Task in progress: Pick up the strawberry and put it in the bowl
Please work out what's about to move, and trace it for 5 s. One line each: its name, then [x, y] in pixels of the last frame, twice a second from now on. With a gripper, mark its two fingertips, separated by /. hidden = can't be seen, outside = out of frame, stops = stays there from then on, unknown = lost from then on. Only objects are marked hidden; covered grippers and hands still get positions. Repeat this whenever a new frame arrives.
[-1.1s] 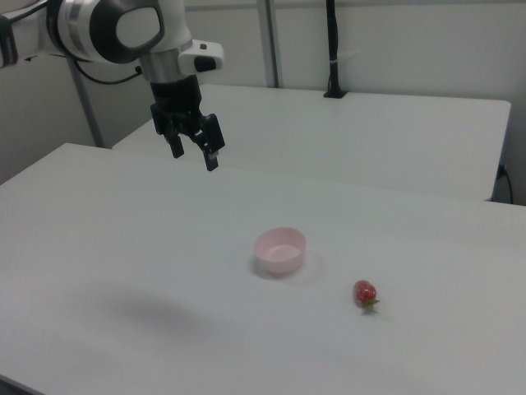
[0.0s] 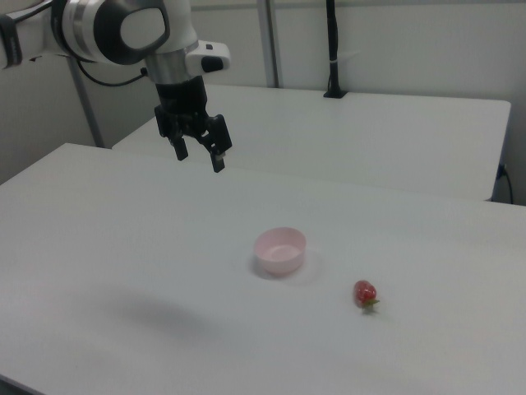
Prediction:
red strawberry: [366, 295] [366, 295] [366, 295] [366, 295] [366, 295] [357, 283] [346, 268] [324, 253] [285, 240] [282, 246] [279, 252]
gripper: [220, 169]/[186, 159] [295, 198]/[254, 190] [356, 261]/[313, 258] [373, 277]/[331, 278] [382, 288]/[346, 289] [379, 290]/[361, 291] [380, 280]/[363, 281] [336, 243]/[320, 243] [297, 231]/[282, 230] [296, 231]/[268, 228] [298, 222]/[263, 218]

